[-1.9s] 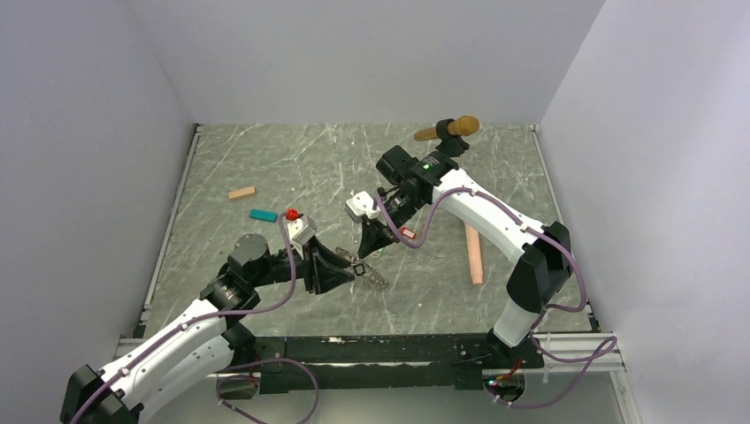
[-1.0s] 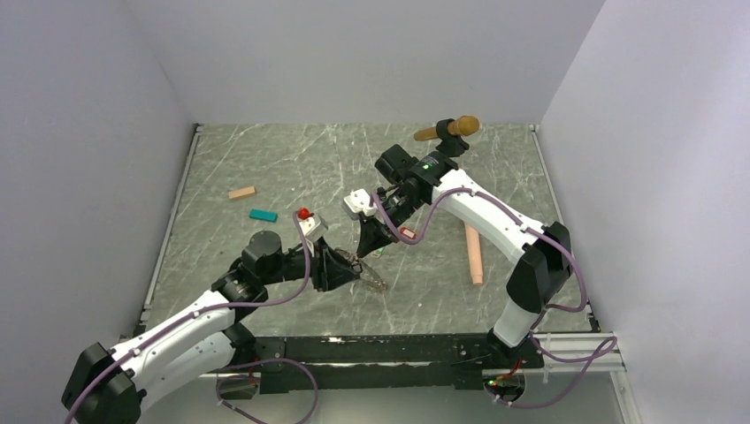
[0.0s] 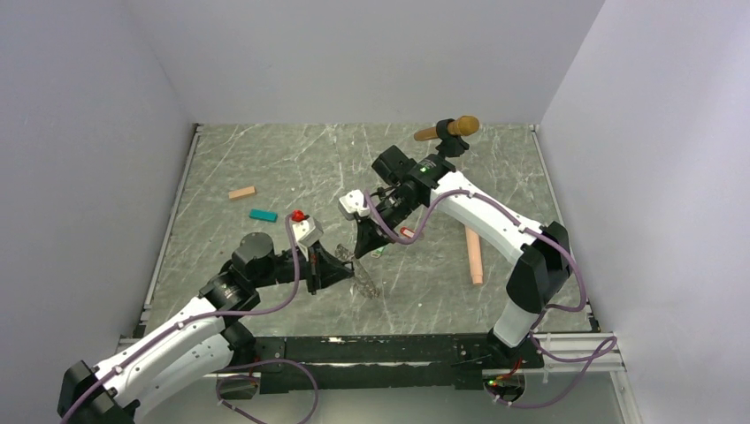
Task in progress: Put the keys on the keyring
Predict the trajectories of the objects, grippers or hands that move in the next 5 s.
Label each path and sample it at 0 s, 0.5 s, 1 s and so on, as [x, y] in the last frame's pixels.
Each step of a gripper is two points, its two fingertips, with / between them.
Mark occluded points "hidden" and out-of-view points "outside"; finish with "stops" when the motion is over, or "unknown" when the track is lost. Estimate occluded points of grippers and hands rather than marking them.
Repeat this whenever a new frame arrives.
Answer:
large metal keyring disc: [357, 272] [353, 278] [345, 285] [346, 288] [348, 293] [337, 297] [330, 297] [328, 297] [325, 303] [323, 302] [324, 295]
robot's left gripper: [354, 272]/[354, 272] [343, 274]/[343, 274] [334, 277]/[334, 277] [333, 281]/[333, 281] [333, 283]/[333, 283] [326, 287]/[326, 287] [319, 286]/[319, 286] [314, 282]/[314, 282] stops
robot's right gripper: [355, 256]/[355, 256] [353, 262]/[353, 262] [346, 268]/[346, 268] [343, 273]/[343, 273] [341, 278]/[341, 278] [338, 283]/[338, 283] [333, 283]/[333, 283] [331, 279]/[331, 279] [329, 280]/[329, 280] stops

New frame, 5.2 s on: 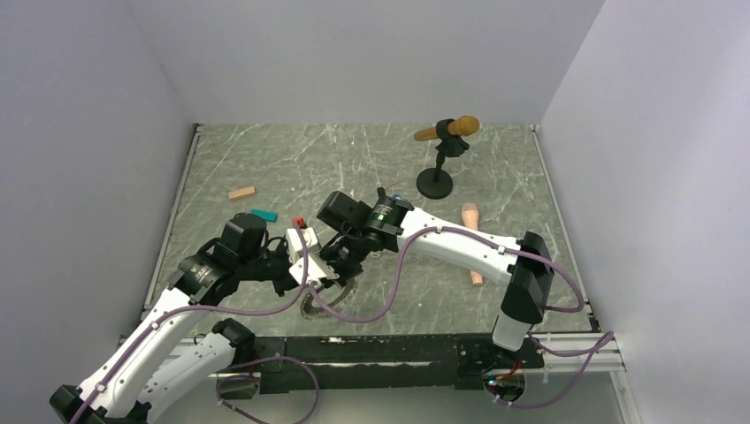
large metal keyring disc: [327, 295] [325, 294] [326, 291] [325, 289] [325, 296] [328, 286] stops
robot's left gripper: [316, 278]/[316, 278] [315, 279]/[315, 279] [316, 280]/[316, 280] [317, 279]/[317, 279] [319, 274]/[319, 274] [324, 269]/[324, 269] stops
robot's right gripper: [327, 285]/[327, 285] [325, 285]/[325, 285] [338, 258]/[338, 258] [340, 265]/[339, 263] [342, 273]/[336, 264] [335, 272]/[328, 262] [333, 275]/[326, 267] [334, 277]/[328, 269] [334, 274]/[328, 266] [331, 273]/[327, 267] [329, 270]/[329, 270]

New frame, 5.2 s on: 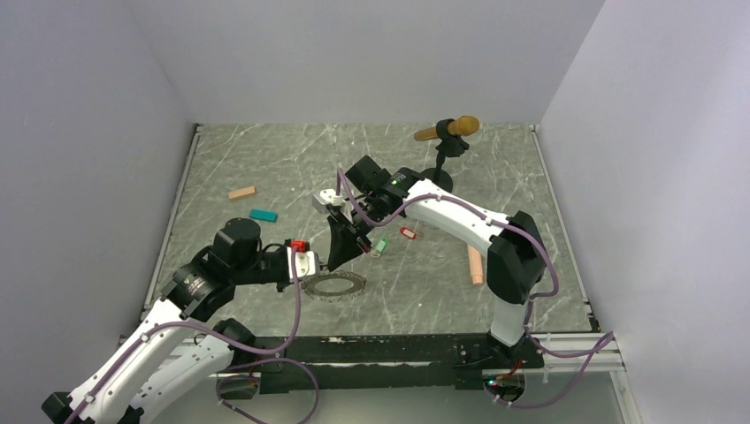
large metal keyring disc: [334, 285] [331, 281] [333, 278] [337, 276] [339, 270] [340, 272] [339, 274] [337, 251] [340, 205] [342, 175] [339, 159]
robot's left gripper: [323, 267]/[323, 267] [321, 268]/[321, 268] [319, 267]/[319, 267] [320, 262]/[320, 262] [319, 262]/[319, 262] [319, 258]/[319, 258] [314, 246]/[317, 258] [292, 231]/[308, 259] [261, 222]/[292, 242] [256, 218]/[289, 237] [256, 218]/[289, 237]
robot's right gripper: [328, 269]/[328, 269] [331, 261]/[331, 261] [331, 258]/[331, 258] [329, 255]/[329, 255] [330, 253]/[330, 253] [331, 252]/[331, 252] [332, 253]/[332, 253] [332, 234]/[332, 234] [343, 187]/[343, 187] [332, 160]/[332, 160] [353, 143]/[353, 143]

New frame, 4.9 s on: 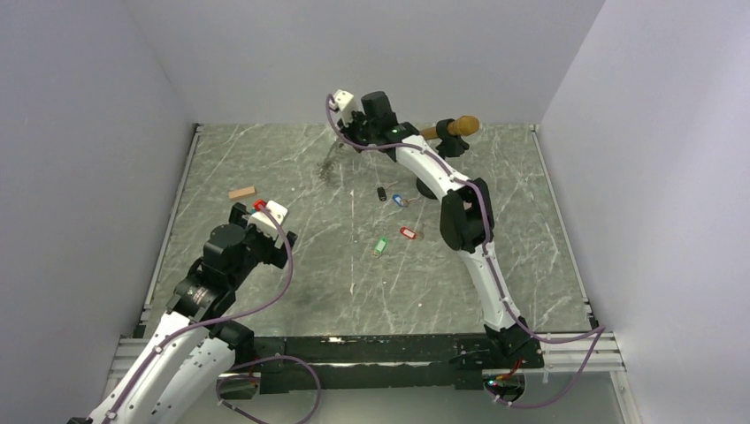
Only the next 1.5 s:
large metal keyring disc: [334, 156] [356, 167] stops
robot's left gripper: [256, 218]/[289, 236] [258, 218]/[290, 237] [259, 215]/[292, 232] [276, 198]/[307, 216]
robot's right gripper: [345, 140]/[345, 140] [378, 165]/[383, 161] [365, 143]/[380, 116] [429, 174]/[449, 150]

